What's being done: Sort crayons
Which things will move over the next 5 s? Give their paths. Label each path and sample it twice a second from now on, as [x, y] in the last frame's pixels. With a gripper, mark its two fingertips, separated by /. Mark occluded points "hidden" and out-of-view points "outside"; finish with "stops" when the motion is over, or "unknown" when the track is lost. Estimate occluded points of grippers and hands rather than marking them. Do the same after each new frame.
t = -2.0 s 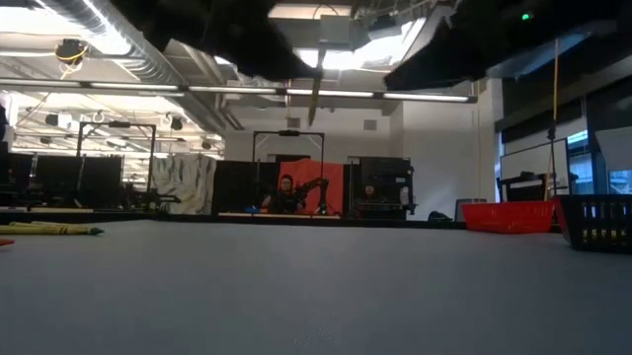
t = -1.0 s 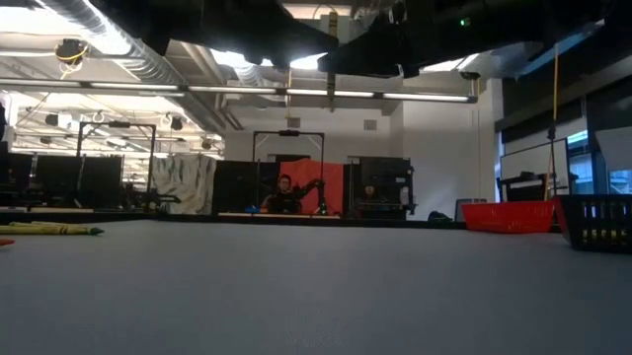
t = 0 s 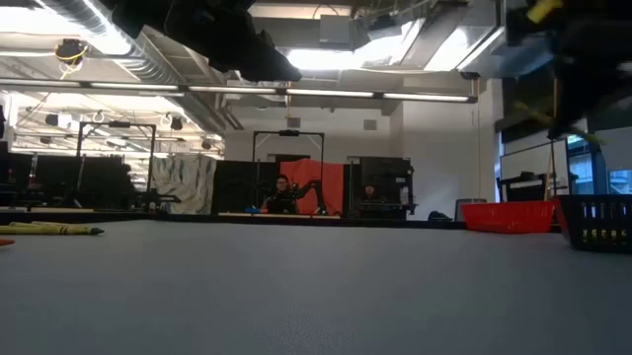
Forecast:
yellow crayon: [559, 123] [620, 185] hidden hidden hidden hidden hidden hidden hidden hidden hidden
yellow-green crayon: [51, 225] [51, 225] [51, 225] [51, 225] [51, 225] [51, 225] [53, 225] [58, 224] [64, 224] [143, 175] [240, 113]
dark green crayon: [51, 230] [51, 230] [51, 230] [51, 230] [51, 230] [51, 230] [49, 230] [35, 232] [21, 233] [14, 234] [10, 234]
robot's left gripper: [300, 77]/[294, 72] [300, 77]/[294, 72] [299, 79]/[292, 74] [194, 144]/[184, 139] [123, 168]/[111, 168] [95, 201]/[81, 202] [75, 221]/[57, 222] [71, 235]/[54, 236] [70, 233]/[69, 233] [137, 185]/[136, 185] [245, 107]/[245, 107]
robot's right gripper: [554, 137]/[553, 137] outside [586, 158]/[582, 154] [432, 94]/[436, 89] [400, 120]/[406, 117] [398, 135]/[404, 130] [399, 136]/[405, 130] [399, 135]/[404, 130] [399, 136]/[405, 130] [396, 137]/[406, 131] [379, 121]/[391, 116]

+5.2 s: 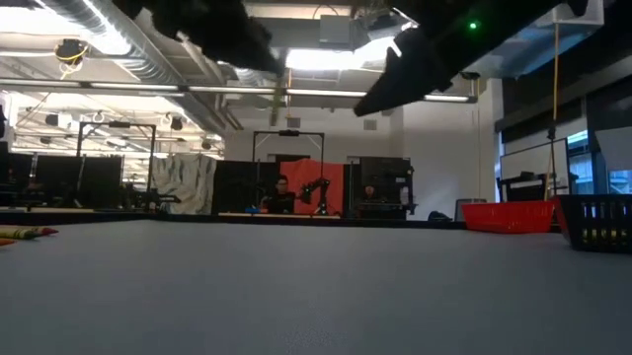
yellow-green crayon: [278, 89] [334, 65] [336, 70] [416, 63] [591, 148] hidden hidden hidden hidden hidden hidden
red crayon: [18, 230] [18, 230] [18, 230] [18, 230] [18, 230] [18, 230] [18, 230] [18, 230] [18, 230] [18, 230] [39, 225]
robot's left gripper: [283, 71]/[282, 71] [331, 46]/[331, 46] [336, 52]/[335, 52] [304, 75]/[301, 74] [299, 73]/[295, 71] [299, 73]/[295, 71] [275, 78]/[270, 75] [113, 145]/[103, 142] [42, 207]/[28, 206] [36, 237]/[19, 237] [35, 239]/[34, 239]
robot's right gripper: [357, 113]/[369, 109] [315, 83]/[326, 85] [319, 91]/[320, 91] [399, 88]/[399, 88] [593, 158]/[593, 157] outside [596, 164]/[595, 160] [419, 112]/[424, 111] [411, 123]/[414, 120] stops

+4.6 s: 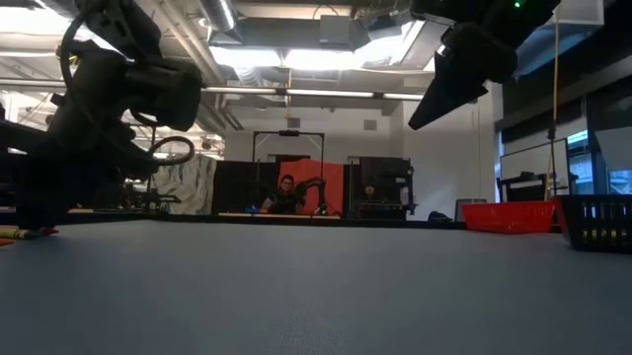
red crayon: [18, 230] [45, 224] [129, 184] [228, 142] [296, 97] [335, 64] [348, 59] [422, 49] hidden hidden hidden
robot's left gripper: [29, 242]/[12, 243] [38, 238]/[37, 238] [132, 186]/[131, 186] [256, 120]/[255, 120] [313, 66]/[312, 66] [345, 40]/[344, 40] [346, 34]/[345, 34] [340, 41]/[337, 37] [338, 51]/[335, 50] stops
robot's right gripper: [411, 126]/[414, 123] [412, 126]/[413, 122] [422, 135]/[423, 134] [383, 137]/[387, 132] [354, 114]/[359, 116] [330, 74]/[335, 81] [330, 78]/[330, 78] [390, 71]/[390, 72] outside outside outside

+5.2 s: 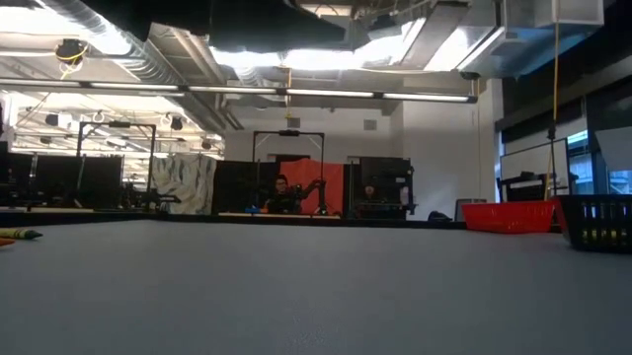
dark green crayon: [8, 234] [8, 234] [8, 234] [8, 234] [8, 234] [53, 210] [181, 136] [286, 67] [317, 41] [320, 63] [448, 80]
robot's left gripper: [343, 33]/[341, 34] [276, 110]/[269, 110] [90, 178]/[74, 176] [29, 217]/[12, 217] [18, 242]/[0, 242] [29, 239]/[27, 239] [218, 118]/[217, 118] [305, 25]/[304, 25] [322, 15]/[322, 15] [320, 25]/[318, 23] [301, 34]/[296, 30]
robot's right gripper: outside [461, 109]/[463, 98] [419, 156]/[422, 144] [396, 155]/[398, 145] [396, 155]/[398, 145] [396, 156]/[398, 146] [376, 152]/[379, 143] [315, 93]/[320, 93] [294, 41]/[299, 46] [302, 67]/[303, 67] [429, 92]/[429, 92]

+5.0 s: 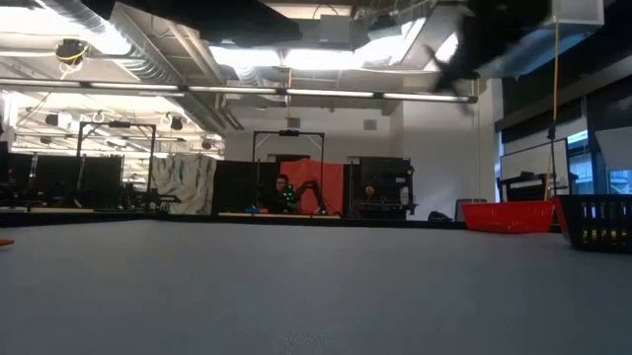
dark green crayon: [448, 80] [594, 137] hidden hidden hidden hidden hidden hidden hidden hidden hidden
green crayon: hidden hidden hidden hidden hidden hidden hidden hidden [63, 145] [241, 52] [300, 24]
robot's left gripper: [301, 34]/[296, 30] [301, 35]/[295, 31] [301, 35]/[295, 31] [256, 107]/[246, 102] [22, 201]/outside outside outside outside [69, 148]/[68, 147] [256, 56]/[255, 55] [310, 22]/[310, 22]
robot's right gripper: [429, 92]/[429, 92] [584, 147]/[583, 146] outside [475, 95]/[474, 94] [417, 89]/[420, 88] [414, 120]/[415, 115] [394, 119]/[396, 115] [395, 123]/[396, 120] [396, 127]/[394, 127] [326, 100]/[327, 100] [290, 53]/[294, 62]

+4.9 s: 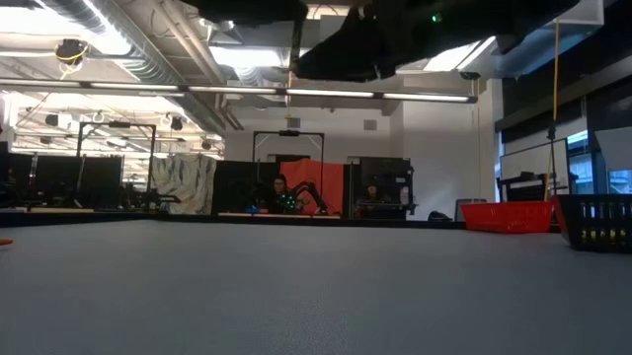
green crayon: [298, 24] [305, 27] [312, 31] [316, 35] [348, 51] [529, 84] [612, 147] hidden hidden hidden hidden
robot's left gripper: [304, 15]/[304, 14] [311, 40]/[311, 40] [314, 37]/[314, 37] [318, 34]/[318, 34] [301, 42]/[294, 37] [295, 45]/[289, 42] [296, 44]/[290, 41] [297, 41]/[291, 38] [280, 72]/[275, 69] [80, 162]/[61, 156] outside
robot's right gripper: [293, 66]/[298, 73] [319, 123]/[322, 121] [292, 56]/[297, 68] [294, 59]/[294, 60] [328, 82]/[329, 82] [521, 110]/[521, 110] outside outside [503, 91]/[502, 91] [407, 99]/[415, 93] [370, 126]/[377, 122]

